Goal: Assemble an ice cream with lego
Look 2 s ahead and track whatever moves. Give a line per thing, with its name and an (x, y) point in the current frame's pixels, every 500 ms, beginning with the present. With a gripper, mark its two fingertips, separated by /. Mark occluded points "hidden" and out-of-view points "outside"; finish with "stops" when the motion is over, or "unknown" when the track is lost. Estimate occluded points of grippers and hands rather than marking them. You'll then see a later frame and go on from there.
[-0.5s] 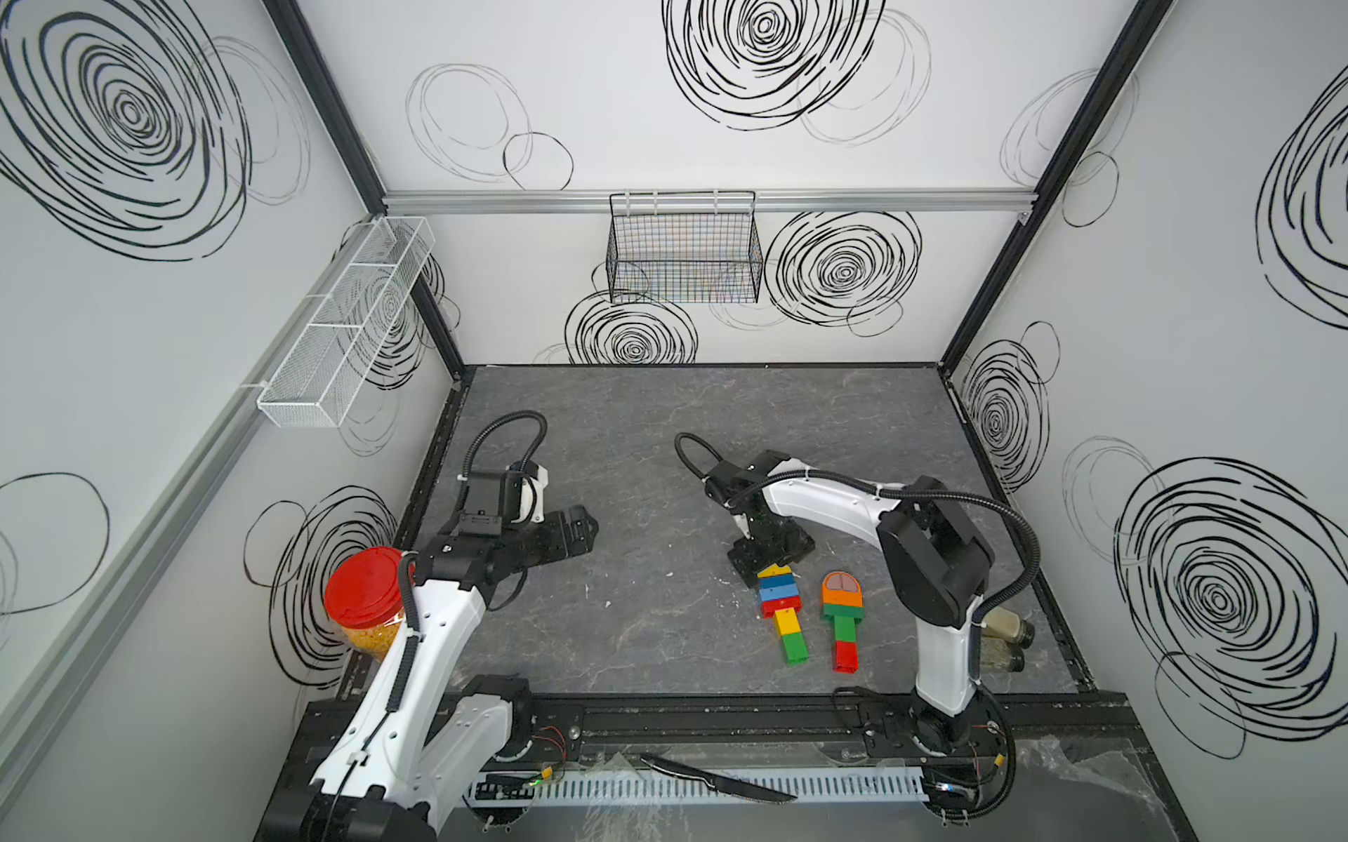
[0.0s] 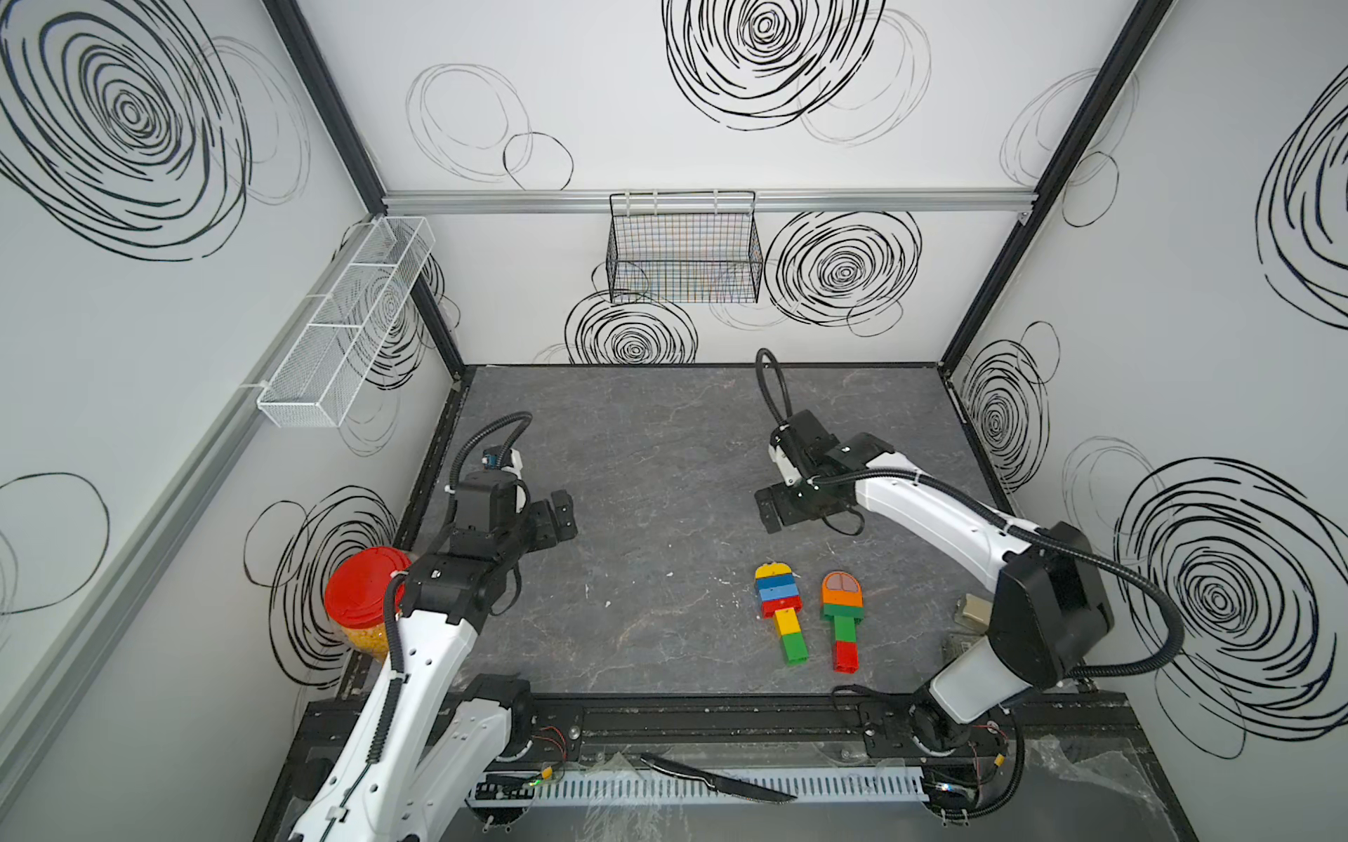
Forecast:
left gripper: (571, 505)/(560, 490) (573, 490)/(560, 482) (571, 489)/(542, 486) (569, 488)/(524, 489) (567, 486)/(505, 493)
right gripper: (769, 530)/(760, 503) (855, 495)/(855, 463) (858, 493)/(880, 473) (861, 492)/(904, 483) (864, 490)/(929, 493)

